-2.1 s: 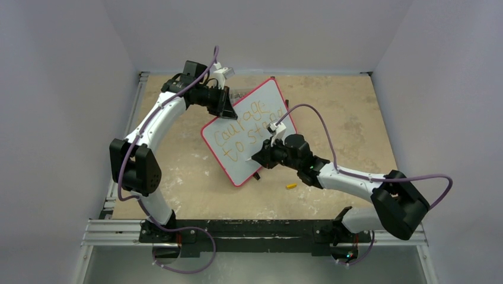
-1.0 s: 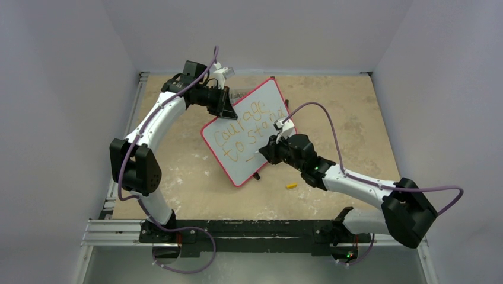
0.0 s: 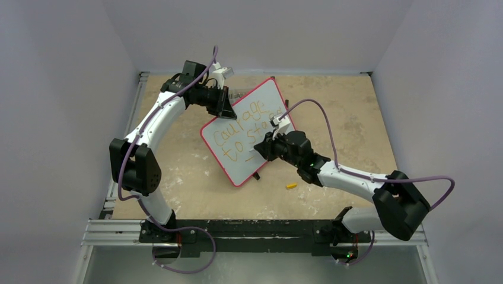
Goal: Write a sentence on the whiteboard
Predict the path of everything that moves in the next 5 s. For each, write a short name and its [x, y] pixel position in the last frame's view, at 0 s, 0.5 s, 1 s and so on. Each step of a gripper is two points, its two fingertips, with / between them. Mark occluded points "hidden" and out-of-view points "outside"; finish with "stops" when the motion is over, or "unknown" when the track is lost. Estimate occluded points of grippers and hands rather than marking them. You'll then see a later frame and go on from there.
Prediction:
white marker: [262, 148] [263, 157] [265, 161] [268, 157] [272, 151] stops
robot's right gripper: [255, 147]/[256, 146] [257, 156]/[257, 155] [260, 160]/[260, 160] [262, 154]/[262, 154] [266, 145]/[267, 145] [268, 146]/[268, 145] [265, 144]/[266, 144] [263, 146]/[263, 146] [262, 148]/[263, 148] [264, 151]/[264, 150] [266, 149]/[267, 149]

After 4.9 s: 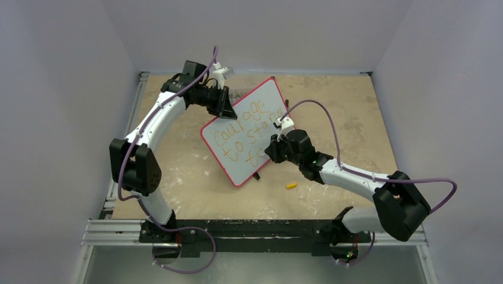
white marker: [272, 151] [272, 144] [271, 144] [273, 147] [275, 147] [277, 143] [275, 136] [275, 136] [278, 139] [280, 143] [281, 137]
robot's right gripper: [267, 150]/[267, 149] [267, 144]/[267, 144] [266, 142]/[267, 142] [268, 147]/[269, 147] [270, 147]/[270, 147] [272, 141]/[272, 141] [270, 133]/[271, 133] [270, 135]/[271, 135] [274, 146]/[275, 146] [275, 143]/[276, 143] [276, 135]/[277, 135]

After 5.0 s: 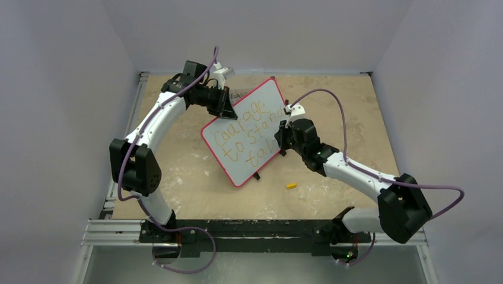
white marker: [281, 137] [283, 130] [283, 131] [285, 132] [286, 134] [290, 134] [300, 130] [301, 131] stops
robot's left gripper: [236, 118]/[236, 118] [236, 118]/[236, 118] [236, 118]/[236, 118] [236, 118]/[236, 118] [236, 118]/[236, 118] [236, 118]/[236, 118] [235, 119]/[235, 119] [232, 119]/[233, 119] [226, 122]/[230, 123] [222, 126]/[230, 130] [219, 124]/[232, 130]
robot's right gripper: [276, 135]/[277, 134] [278, 126]/[278, 126] [278, 129]/[278, 129] [281, 142]/[281, 142] [282, 138]/[282, 138] [283, 133]/[284, 133] [294, 126]/[295, 126] [297, 128]/[297, 128] stops

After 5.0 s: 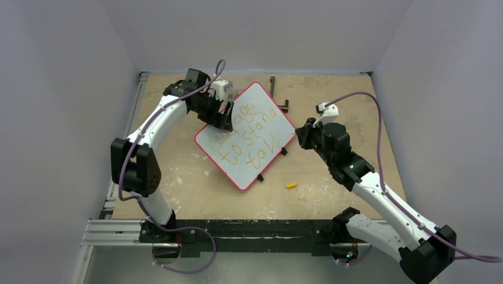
white marker: [303, 132] [305, 128] [315, 111] [325, 99] [341, 95] [345, 92] [346, 91] [344, 90] [340, 91] [326, 92] [302, 98]
yellow marker cap: [292, 186] [292, 186] [292, 186] [292, 186] [292, 186] hidden hidden hidden [284, 187] [268, 153] [245, 141]
robot's left gripper: [218, 123]/[232, 130] [209, 114]/[226, 123] [233, 137]/[245, 154] [264, 165]/[270, 179] [280, 180]/[283, 189] [289, 181]/[292, 187] [288, 186]/[291, 190] [290, 186]/[291, 187] [283, 189]/[283, 190] [264, 154]/[264, 154] [240, 143]/[240, 143]
robot's right gripper: [298, 129]/[298, 129] [298, 126]/[299, 125] [309, 105]/[309, 105] [318, 94]/[318, 94] [336, 87]/[336, 87] [342, 84]/[343, 85] [339, 84]/[340, 84] [337, 84]/[338, 84] [334, 85]/[334, 85] [318, 87]/[319, 87] [295, 93]/[295, 93]

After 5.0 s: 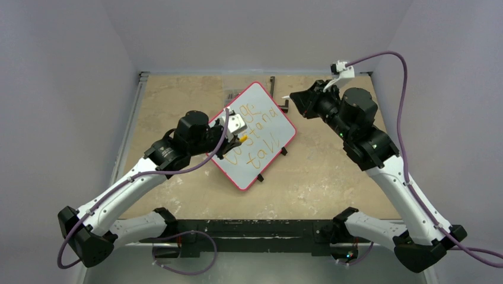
white marker: [300, 98] [277, 106] [263, 114] [262, 118] [262, 122] [262, 122] [260, 123] [259, 127] [257, 131] stops
robot's right gripper: [293, 94]/[294, 94] [271, 105]/[272, 105] [260, 114]/[260, 114] [259, 119]/[259, 119] [258, 121]/[259, 121] [258, 122]/[259, 121] [258, 124]/[258, 123] [255, 127]/[256, 126] [253, 133]/[253, 132] [248, 137]/[248, 137] [247, 136]/[247, 136]

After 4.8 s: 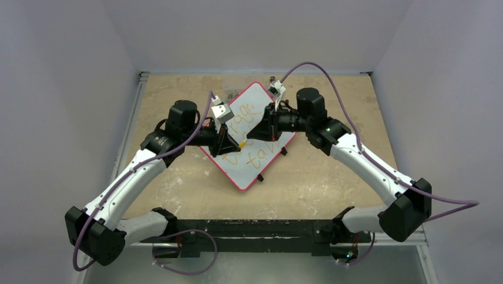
white marker: [254, 133] [254, 128] [253, 127] [252, 126] [252, 126] [251, 124] [252, 125] [275, 145] [301, 154] [313, 156] [316, 156]
yellow marker cap: [242, 145] [244, 141] [244, 139] [244, 138] [244, 137] [243, 135] [244, 136] [268, 156] [296, 165] [308, 167] [311, 167]
robot's left gripper: [240, 148]/[240, 148] [243, 144]/[244, 144] [244, 138]/[244, 138] [243, 140]/[243, 140] [244, 140]/[244, 140] [244, 137]/[244, 137] [244, 137]/[244, 137] [259, 114]/[263, 121] [255, 113]/[262, 125] [225, 110]/[244, 127] [212, 112]/[232, 127]
robot's right gripper: [247, 137]/[247, 137] [247, 133]/[247, 132] [246, 127]/[246, 127] [243, 130]/[243, 130] [243, 131]/[244, 131] [243, 128]/[244, 128] [244, 129]/[245, 129] [268, 145]/[268, 145] [302, 153]/[303, 153] [309, 156]/[310, 156] [310, 152]/[326, 155]

